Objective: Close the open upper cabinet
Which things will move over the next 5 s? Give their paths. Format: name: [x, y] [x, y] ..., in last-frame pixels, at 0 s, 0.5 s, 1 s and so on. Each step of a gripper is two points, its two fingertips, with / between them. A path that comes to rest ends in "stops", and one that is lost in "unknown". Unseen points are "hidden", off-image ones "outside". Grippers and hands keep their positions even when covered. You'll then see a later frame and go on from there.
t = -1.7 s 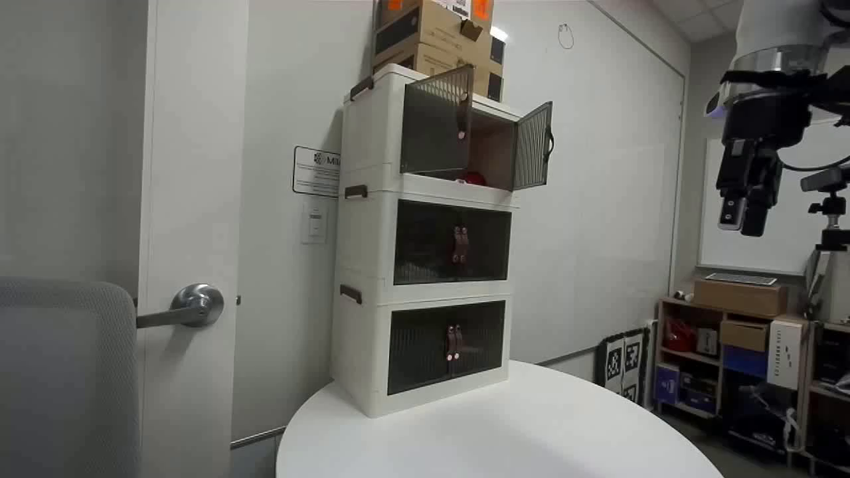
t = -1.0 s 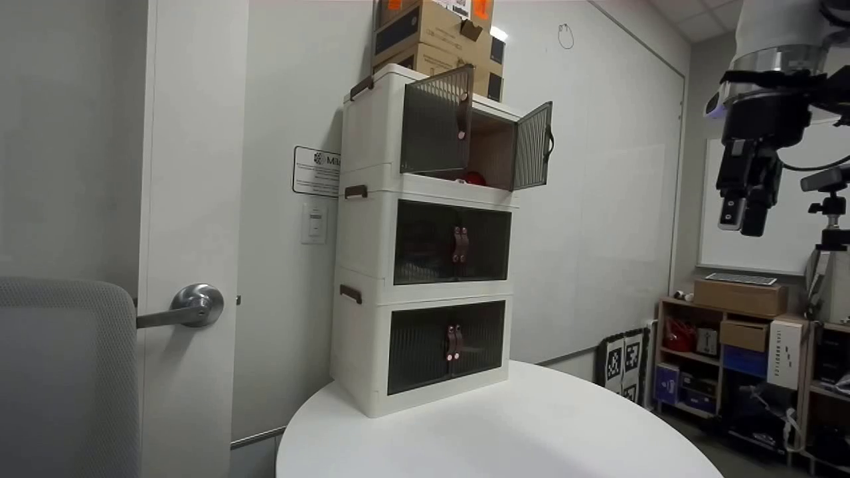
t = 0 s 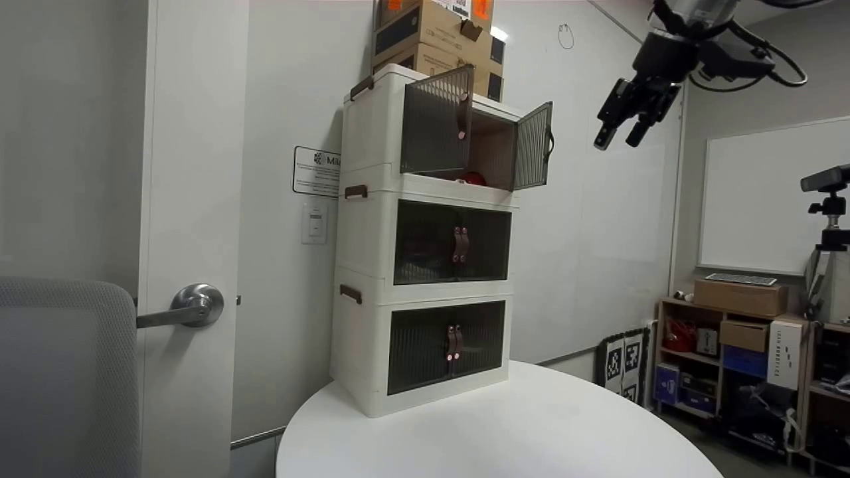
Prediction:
gripper: [628, 144]/[598, 148] [578, 107]/[543, 111] [537, 90]/[502, 92] [523, 72]/[489, 74] [525, 78]/[491, 86] [520, 86]/[489, 93] [513, 82]/[482, 87] [487, 101]/[455, 103] [489, 82]/[458, 89] [515, 92]/[485, 104] [530, 117]/[502, 129]

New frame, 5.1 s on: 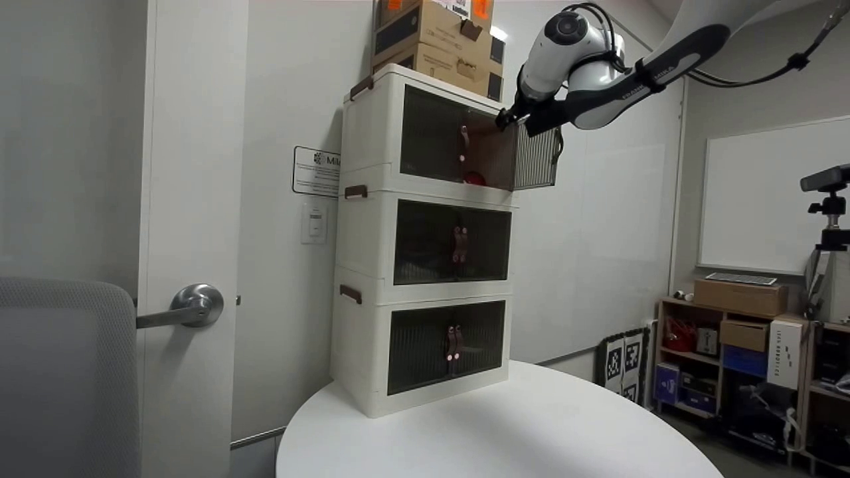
smoky translucent cabinet door: [538, 149] [538, 149] [538, 149] [538, 149] [538, 149] [538, 149] [538, 149] [535, 148] [520, 146] [508, 147] [500, 148]
gripper: [530, 118]/[502, 129] [525, 116]/[497, 124] [529, 91]/[502, 92] [587, 60]/[569, 53] [644, 94]/[626, 92] [628, 134]/[612, 132] [608, 142]/[590, 145] [577, 136]/[558, 139] [542, 132]/[525, 131] [525, 134]/[508, 135] [515, 136]/[497, 139]

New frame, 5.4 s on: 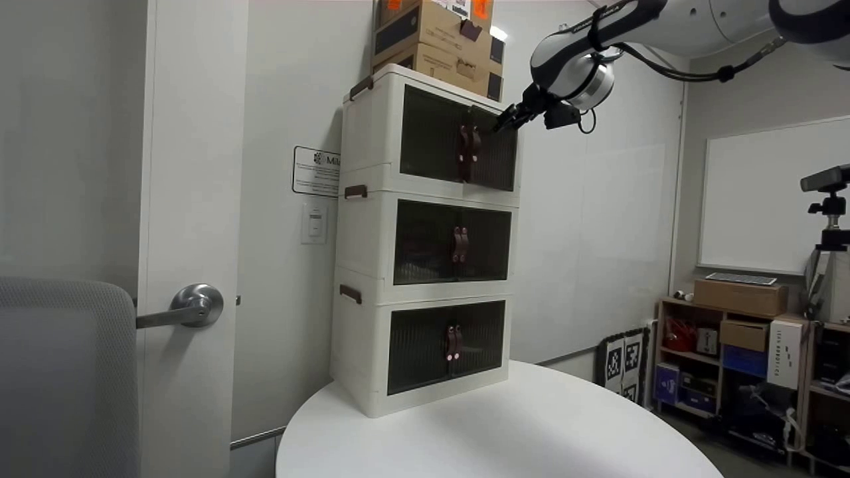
gripper: [513, 128]/[494, 132] [510, 129]/[491, 133] [507, 141]/[488, 144] [500, 160]/[482, 163] [491, 167]/[472, 170] [490, 165]/[470, 170] [491, 163]/[471, 168] [495, 166]/[477, 163] [512, 151]/[494, 147] [508, 110]/[488, 107] [502, 103]/[482, 103]

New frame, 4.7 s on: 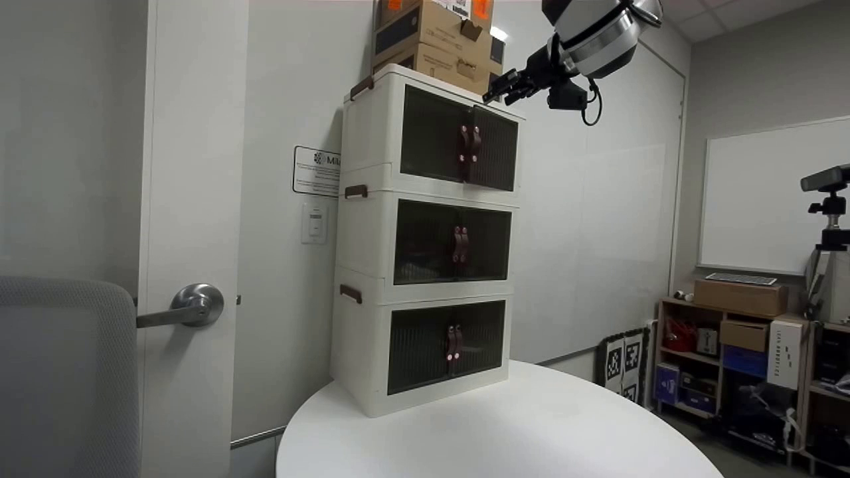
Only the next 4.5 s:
gripper: [504, 103]/[483, 102] [500, 106]/[479, 107] [494, 121]/[473, 123] [485, 127]/[464, 130] [478, 129]/[457, 132] [486, 134]/[467, 134] [525, 157]/[507, 154] [585, 179]/[573, 173] [639, 194]/[615, 190] [655, 199]/[629, 184]

